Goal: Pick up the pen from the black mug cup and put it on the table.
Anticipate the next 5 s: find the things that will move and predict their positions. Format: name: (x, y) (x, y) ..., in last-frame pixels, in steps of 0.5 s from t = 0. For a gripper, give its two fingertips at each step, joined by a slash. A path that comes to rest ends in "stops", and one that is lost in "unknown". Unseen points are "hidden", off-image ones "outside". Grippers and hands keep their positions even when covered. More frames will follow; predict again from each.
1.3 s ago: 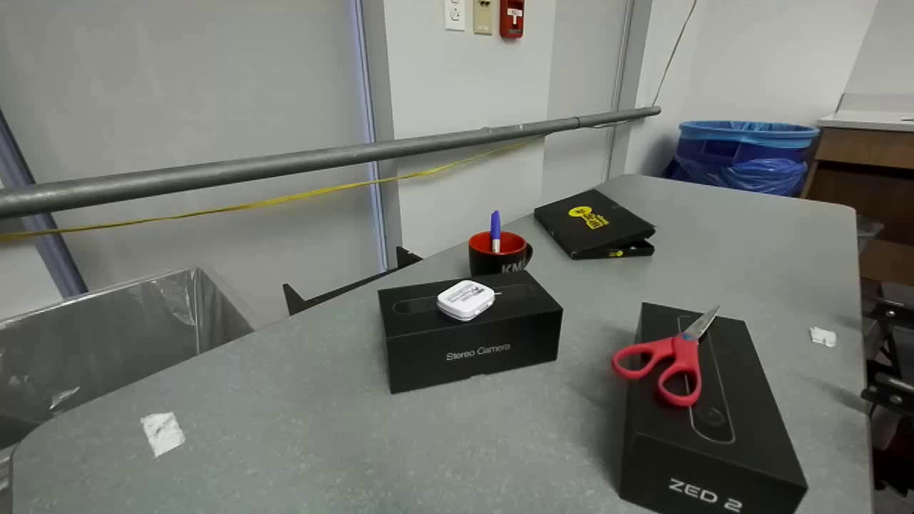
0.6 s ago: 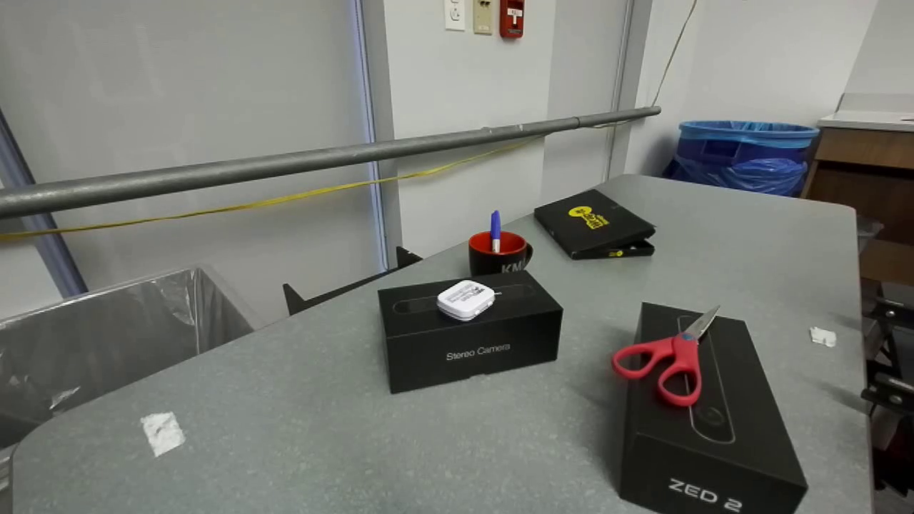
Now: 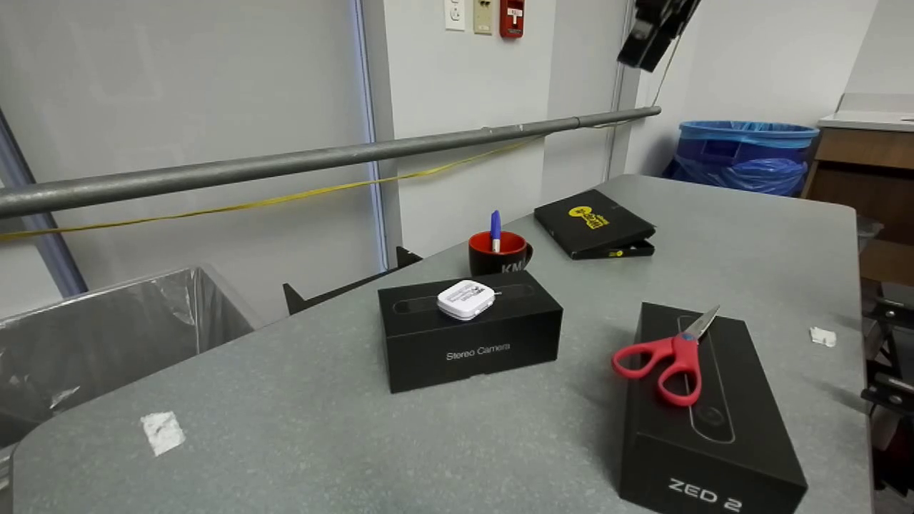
blue-capped marker pen: (497, 244) (497, 244) (497, 244) (497, 244) (497, 244) (497, 244) (497, 244) (495, 245) (497, 241) (510, 201) (587, 211)
gripper: (644, 66)/(628, 62) (605, 111)/(581, 112) (595, 138)/(568, 145) (562, 189)/(530, 199) (555, 193)/(523, 204) (537, 203)/(504, 214) (517, 213)/(484, 224) (497, 223)/(477, 229) (485, 218)/(479, 219) (488, 173)/(483, 174) (572, 173)/(568, 175)

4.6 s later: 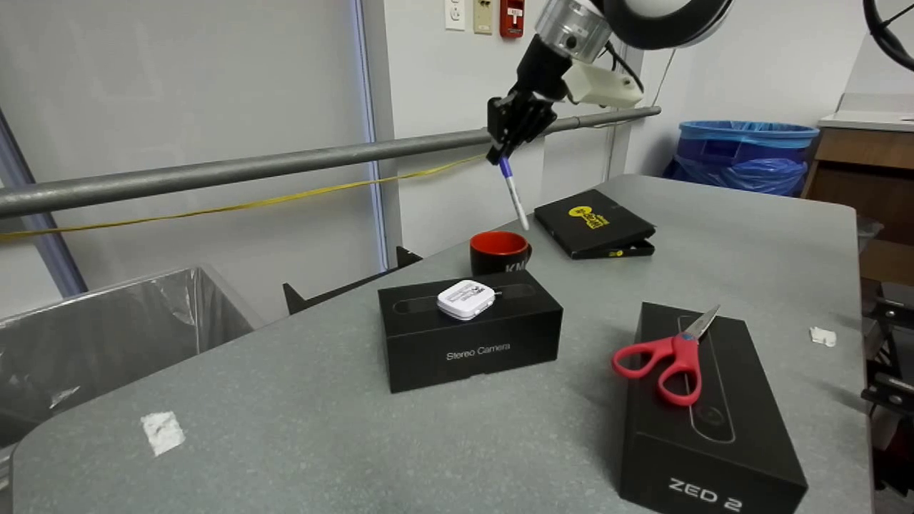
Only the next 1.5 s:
blue-capped marker pen: (513, 191) (605, 215) (608, 240) (604, 265)
gripper: (498, 161)/(493, 161) (582, 189)/(578, 191) (577, 245)/(573, 249) (569, 231)/(551, 243)

